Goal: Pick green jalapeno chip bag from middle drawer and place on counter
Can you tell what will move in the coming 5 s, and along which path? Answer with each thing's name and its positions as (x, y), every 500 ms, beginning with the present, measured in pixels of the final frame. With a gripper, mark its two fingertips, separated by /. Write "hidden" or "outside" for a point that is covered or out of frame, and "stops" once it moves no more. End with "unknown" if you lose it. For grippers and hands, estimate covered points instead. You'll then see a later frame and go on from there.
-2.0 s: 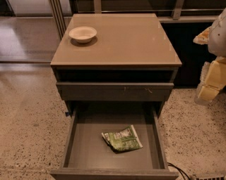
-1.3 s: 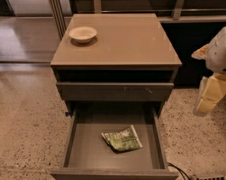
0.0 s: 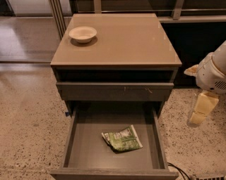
robot gripper: (191, 126)/(184, 72) (182, 137)/(182, 88) (172, 148)/(179, 103) (168, 156)/(173, 115) (166, 159)/(170, 120) (159, 162)/(165, 124) (149, 163)/(156, 129) (137, 160)/(146, 128) (131, 157)/(141, 127) (124, 155)/(134, 126) (119, 157)/(130, 128)

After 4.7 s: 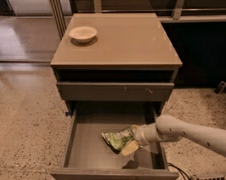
green jalapeno chip bag: (123, 139) (123, 139) (123, 139) (123, 139) (123, 139) (123, 139) (122, 140) (121, 140) (120, 140) (120, 139) (120, 131)
robot gripper: (121, 155)/(131, 126) (118, 158)/(129, 129) (115, 157)/(126, 129) (111, 155)/(121, 127) (107, 153)/(117, 124) (107, 154)/(117, 126) (107, 155)/(117, 129) (108, 153)/(115, 133) (108, 149)/(114, 137) (109, 143)/(113, 136) (109, 133)/(113, 126)

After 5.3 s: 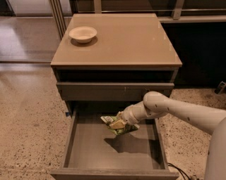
green jalapeno chip bag: (120, 124) (121, 112) (121, 102) (121, 94) (117, 88) (117, 81) (118, 67) (120, 49) (120, 37) (119, 38) (117, 44)
robot gripper: (109, 126)/(113, 119) (110, 114)/(114, 106) (111, 104)/(115, 96) (110, 96)/(114, 87) (107, 90)/(111, 81) (107, 83)/(111, 75) (109, 69)/(113, 59) (110, 51)/(114, 41) (110, 38)/(114, 28) (108, 40)/(112, 30) (106, 46)/(110, 36)

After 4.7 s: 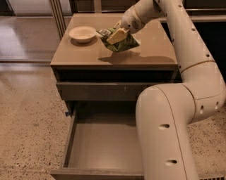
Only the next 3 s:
green jalapeno chip bag: (118, 40) (116, 46) (116, 48) (116, 49) (116, 50) stops
robot gripper: (107, 41)/(112, 32) (105, 48)/(110, 38) (104, 50)/(109, 41) (104, 51)/(109, 41) (106, 55)/(110, 37) (107, 59)/(112, 34) (107, 58)/(111, 33)

